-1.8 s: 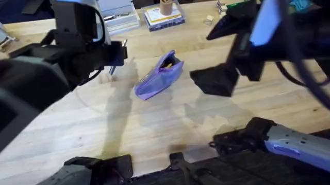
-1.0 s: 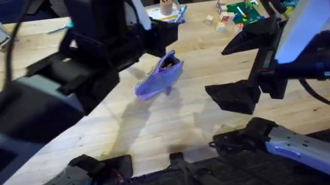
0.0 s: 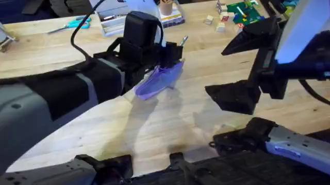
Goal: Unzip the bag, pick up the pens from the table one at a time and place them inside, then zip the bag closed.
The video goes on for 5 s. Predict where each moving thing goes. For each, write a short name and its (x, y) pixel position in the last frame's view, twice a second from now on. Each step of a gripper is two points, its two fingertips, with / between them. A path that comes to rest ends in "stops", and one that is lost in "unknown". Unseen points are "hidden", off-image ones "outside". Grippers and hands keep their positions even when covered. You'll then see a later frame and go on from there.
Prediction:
blue and silver pen: (175, 52) (164, 69) (158, 73) stops
robot's left gripper: (178, 48)/(178, 48) (166, 68)/(166, 68) (161, 68)/(161, 68) (155, 68)/(166, 72) (148, 65)/(170, 71) (131, 60)/(158, 68) (106, 73)/(136, 82) (104, 89)/(132, 100) (103, 84)/(129, 99) (108, 80)/(130, 100) (94, 77)/(119, 98)
robot's right gripper: (205, 85)/(221, 52) (205, 85)/(221, 52) (205, 85)/(221, 52) (205, 85)/(221, 52) (205, 85)/(221, 52) (205, 85)/(221, 52) (204, 85)/(221, 52) (195, 85)/(210, 56) (189, 85)/(205, 60) (185, 82)/(202, 59) (183, 79)/(200, 56)

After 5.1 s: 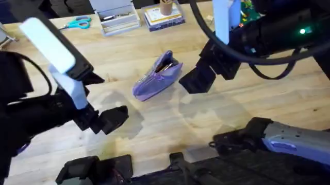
robot's left gripper: (104, 80)/(125, 103) (117, 81)/(132, 103) (120, 81)/(133, 103) (120, 81)/(133, 103) (120, 81)/(133, 103) (120, 81)/(133, 103) (120, 81)/(133, 103) (120, 81)/(133, 103) (121, 74)/(134, 97) (130, 67)/(141, 88) (137, 77)/(137, 77)
robot's right gripper: (181, 77)/(198, 54) (176, 78)/(195, 59) (151, 86)/(171, 70) (149, 90)/(167, 78) (144, 84)/(162, 72) (150, 80)/(155, 76) (154, 78)/(154, 78) (153, 72)/(153, 72) (150, 69)/(150, 69) stops

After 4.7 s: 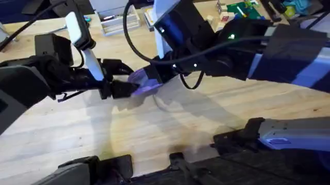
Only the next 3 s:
robot's left gripper: (135, 72)/(140, 82) (138, 76)/(138, 76) (140, 76)/(140, 76) (139, 76)/(139, 76) (139, 77)/(139, 77) (138, 78)/(138, 78) (136, 73)/(140, 83)
robot's right gripper: (150, 69)/(150, 69) (152, 66)/(152, 66) (172, 50)/(172, 50) (186, 51)/(186, 51) (183, 49)/(187, 49) (185, 35)/(209, 32) (182, 38)/(207, 32)

